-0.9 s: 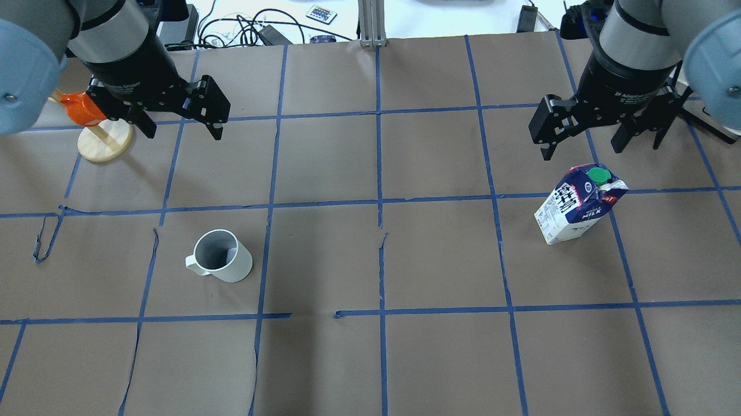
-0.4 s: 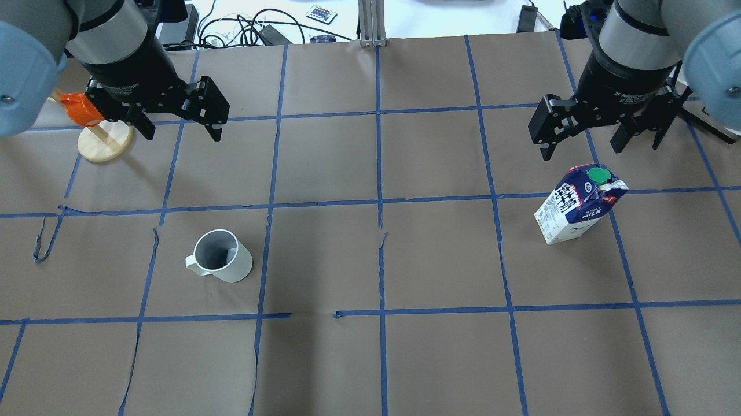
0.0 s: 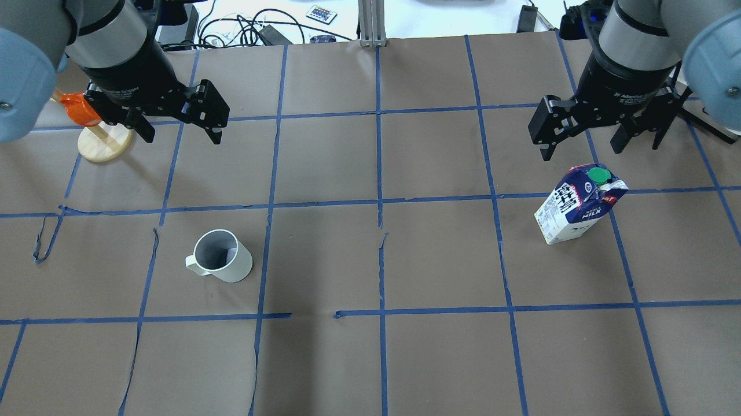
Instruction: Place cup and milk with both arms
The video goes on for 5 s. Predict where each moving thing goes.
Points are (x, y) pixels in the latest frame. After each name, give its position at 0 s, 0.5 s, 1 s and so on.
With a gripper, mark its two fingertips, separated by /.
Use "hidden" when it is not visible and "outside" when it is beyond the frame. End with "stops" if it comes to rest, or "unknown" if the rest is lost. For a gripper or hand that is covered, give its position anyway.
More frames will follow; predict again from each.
white mug: (221, 255) (221, 255) (221, 255) (221, 255) (221, 255) (221, 255) (221, 255) (221, 255) (229, 252) (254, 238) (280, 225)
robot's left gripper: (155, 138)/(216, 139) (154, 139)/(216, 140) (153, 141)/(215, 142) (154, 143)/(217, 144) (167, 155)/(227, 156) (187, 207)/(242, 208) (207, 235)/(256, 236) (223, 253)/(266, 253) (236, 253)/(251, 254) (238, 235)/(240, 235) (277, 212)/(279, 212)
robot's right gripper: (547, 154)/(613, 148) (548, 154)/(613, 148) (548, 154)/(613, 148) (548, 154)/(613, 148) (554, 151)/(619, 146) (598, 141)/(662, 141) (588, 156)/(646, 154) (572, 175)/(621, 166) (572, 176)/(618, 161) (571, 184)/(616, 169) (572, 185)/(609, 173)

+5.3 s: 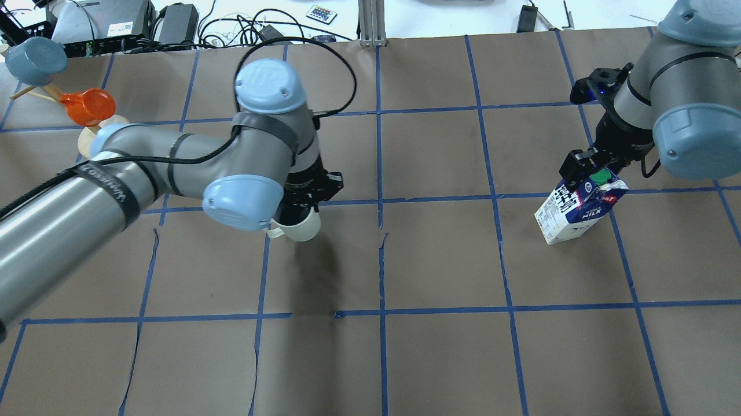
white mug: (295, 217) (345, 233) (380, 244) stops
blue and white milk carton: (579, 205) (580, 203) (581, 200) (557, 199) (523, 199) (489, 199) (458, 210) (443, 214) (428, 218) stops
robot's left gripper: (326, 209)/(328, 209) (386, 228)/(388, 227) (400, 239)/(405, 237) (385, 214)/(419, 204) (300, 169)/(353, 165) (214, 161)/(273, 163) (168, 157)/(229, 158) (158, 155)/(219, 155) stops
robot's right gripper: (572, 185)/(610, 173) (577, 185)/(610, 175) (585, 179)/(603, 174) (587, 170)/(606, 165) (558, 165)/(578, 165) (494, 173)/(514, 174) (450, 192)/(470, 191) (431, 199)/(450, 197) (424, 202)/(443, 199) (418, 181)/(465, 176) (474, 133)/(527, 134)

